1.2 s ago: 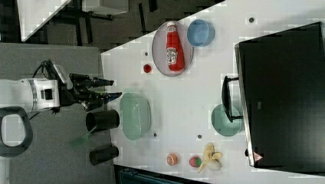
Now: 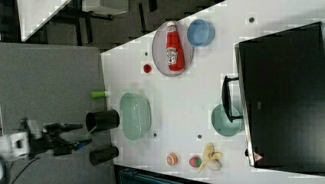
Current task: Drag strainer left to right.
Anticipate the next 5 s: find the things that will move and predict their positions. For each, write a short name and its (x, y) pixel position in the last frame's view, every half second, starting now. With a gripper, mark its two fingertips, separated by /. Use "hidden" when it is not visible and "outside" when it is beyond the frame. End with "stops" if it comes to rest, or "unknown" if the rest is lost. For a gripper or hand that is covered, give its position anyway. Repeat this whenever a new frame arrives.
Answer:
green oval strainer: (135, 116) (135, 116) (135, 116) (137, 116) (139, 116) (141, 116) (149, 115) (159, 114) (171, 112) (183, 111) (190, 111)
robot gripper: (83, 126)/(92, 140) (104, 122)/(111, 137) (123, 117)/(128, 134) (130, 114)/(135, 132) (137, 112)/(142, 130) (144, 109)/(148, 129) (154, 106)/(157, 128) (165, 104)/(168, 127) (179, 102)/(182, 126) (192, 101)/(194, 125) (201, 103)/(202, 126)

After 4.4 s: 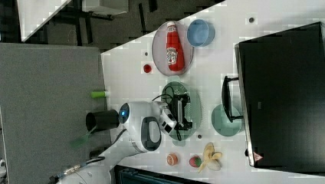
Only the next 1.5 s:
green oval strainer: (181, 111) (189, 111) (194, 112) (194, 112)
robot gripper: (190, 100)/(192, 125) (200, 102)/(200, 126) (195, 103)/(196, 126) (149, 102)/(155, 126)

